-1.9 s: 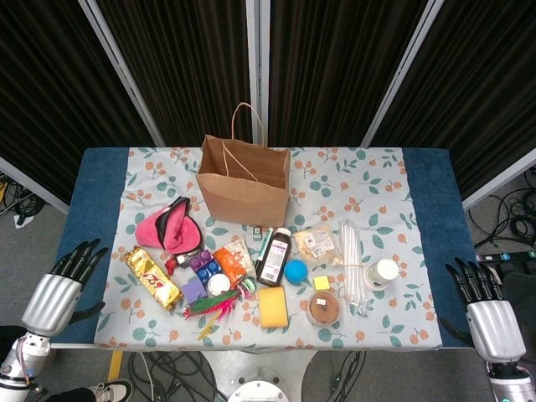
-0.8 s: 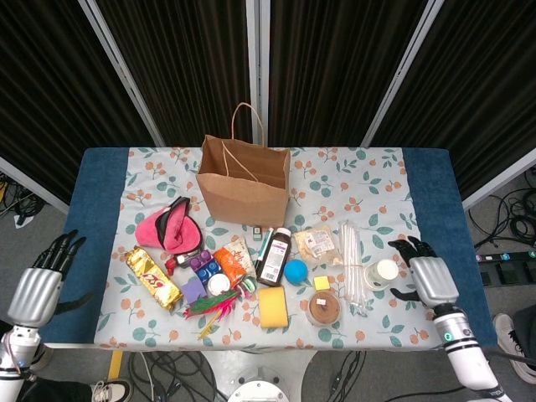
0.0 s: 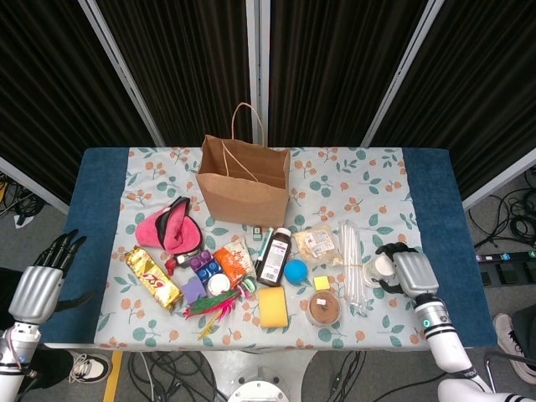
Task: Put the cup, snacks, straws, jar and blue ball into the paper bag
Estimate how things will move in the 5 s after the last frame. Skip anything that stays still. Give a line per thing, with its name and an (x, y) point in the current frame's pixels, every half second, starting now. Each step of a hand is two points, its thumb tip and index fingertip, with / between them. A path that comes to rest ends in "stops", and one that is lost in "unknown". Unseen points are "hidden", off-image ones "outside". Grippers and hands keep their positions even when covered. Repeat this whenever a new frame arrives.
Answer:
white paper cup: (379, 271) (378, 260) (345, 201) (293, 160) (260, 160) hidden hidden hidden hidden hidden hidden
left robot hand: (93, 293)/(86, 237) (95, 294)/(90, 238) (95, 291)/(89, 235) (91, 287)/(85, 231) (86, 284)/(81, 228) (89, 285)/(83, 229) (100, 294)/(98, 238) (105, 298)/(105, 244) (105, 300)/(106, 245) (100, 300)/(100, 245) (97, 299)/(92, 245)
right robot hand: (379, 281)/(375, 252) (380, 270)/(378, 243) (348, 217)/(345, 185) (297, 178)/(292, 144) (264, 175)/(256, 129) (270, 178)/(264, 114) (348, 219)/(336, 161) (362, 259)/(347, 209) (336, 265)/(321, 219) (325, 263)/(312, 225) (322, 260)/(311, 232)

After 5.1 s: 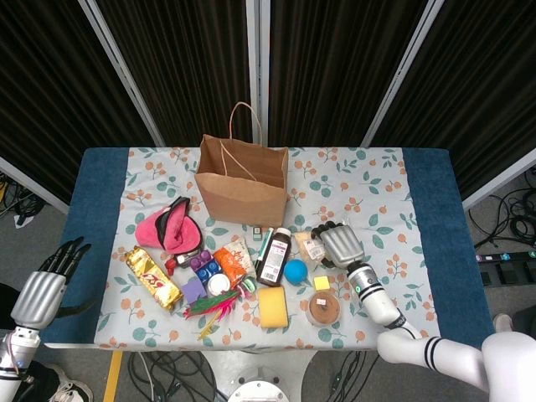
clear packet of snacks: (314, 249) (307, 222) (270, 157) (262, 149) (257, 155) (256, 161) (256, 160) (255, 162) hidden (261, 185) (261, 185)
left robot hand: (96, 299)/(90, 245) (97, 300)/(94, 245) (95, 296)/(91, 240) (93, 292)/(86, 236) (91, 291)/(84, 234) (91, 291)/(84, 234) (90, 288)/(83, 232) (84, 278)/(75, 224) (87, 279)/(79, 224) (89, 281)/(82, 224) (97, 283)/(92, 228)
right robot hand: (322, 260)/(312, 234) (318, 237)/(307, 208) (284, 178)/(273, 142) (277, 169)/(264, 133) (272, 174)/(257, 135) (270, 173)/(254, 122) (272, 153)/(260, 99) (259, 149)/(248, 99) (254, 154)/(240, 101) (258, 152)/(246, 93) (354, 215)/(332, 157)

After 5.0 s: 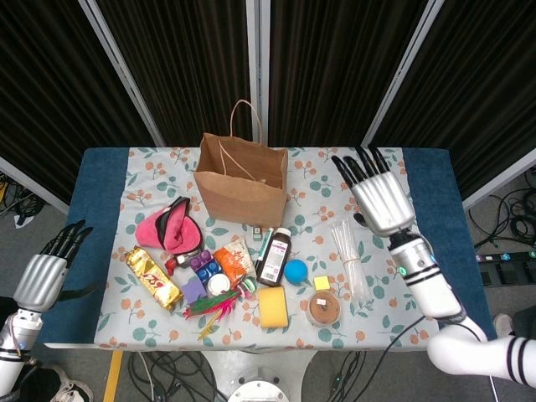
bundle of wrapped straws: (351, 260) (351, 260) (351, 260) (352, 261) (354, 260) (336, 227) (295, 169) (256, 155) (263, 153) (247, 161) (231, 164)
left robot hand: (97, 283)/(92, 228) (100, 292)/(99, 237) (101, 293)/(99, 238) (98, 289)/(94, 234) (97, 288)/(93, 233) (98, 288)/(95, 233) (99, 290)/(97, 235) (96, 287)/(92, 232) (95, 288)/(90, 233) (96, 287)/(91, 232) (98, 288)/(95, 233)
right robot hand: (354, 215)/(332, 157) (374, 250)/(353, 226) (361, 260)/(339, 244) (349, 263)/(325, 253) (349, 262)/(332, 257) (337, 236)/(317, 222) (306, 184)/(285, 154) (260, 172)/(256, 134) (247, 161)/(269, 125) (241, 178)/(253, 119) (272, 208)/(271, 144)

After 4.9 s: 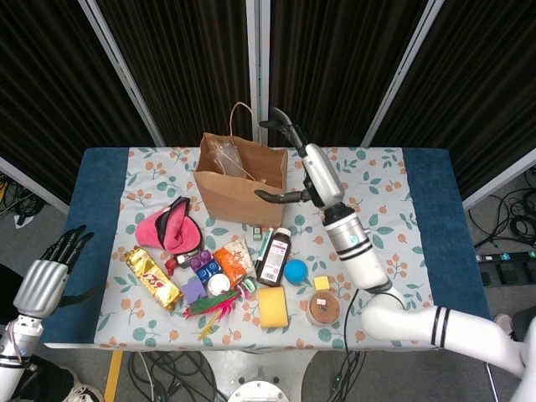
round jar with brown contents: (323, 308) (323, 308) (323, 308) (323, 308) (323, 310) (320, 306) (304, 247) (282, 160) (261, 159) hidden hidden
left robot hand: (98, 287)/(94, 233) (100, 291)/(99, 235) (97, 292)/(95, 237) (95, 292)/(91, 237) (93, 293)/(87, 238) (93, 292)/(86, 237) (94, 292)/(88, 237) (93, 292)/(87, 237) stops
right robot hand: (255, 192)/(259, 124) (343, 271)/(321, 222) (339, 311)/(308, 267) (338, 328)/(304, 288) (336, 328)/(305, 292) (330, 324)/(305, 290) (314, 269)/(293, 229) (288, 186)/(272, 139) (269, 181)/(249, 138) (269, 182)/(247, 128) (285, 199)/(266, 146)

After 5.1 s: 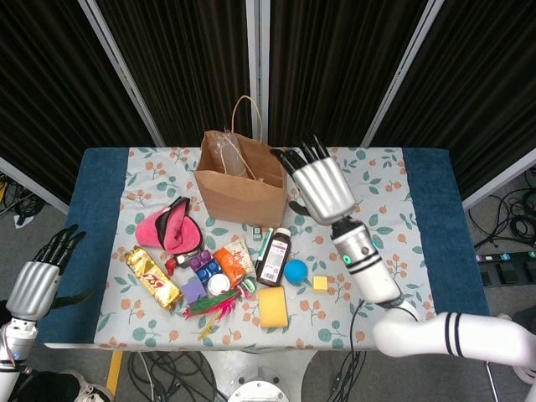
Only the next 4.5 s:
blue ball: (296, 271) (296, 271) (296, 271) (296, 271) (295, 272) (292, 265) (284, 224) (272, 166) (264, 161) (257, 176)
left robot hand: (93, 290)/(85, 233) (93, 294)/(88, 237) (89, 291)/(82, 235) (84, 289)/(76, 233) (82, 289)/(73, 232) (83, 290)/(72, 233) (86, 288)/(76, 233) (89, 285)/(79, 229) (85, 285)/(77, 228) (89, 291)/(82, 234)
right robot hand: (289, 203)/(271, 151) (321, 261)/(311, 217) (311, 282)/(304, 244) (302, 286)/(296, 250) (299, 287)/(293, 255) (293, 278)/(289, 250) (283, 240)/(281, 209) (270, 184)/(269, 145) (269, 176)/(268, 122) (282, 185)/(281, 113)

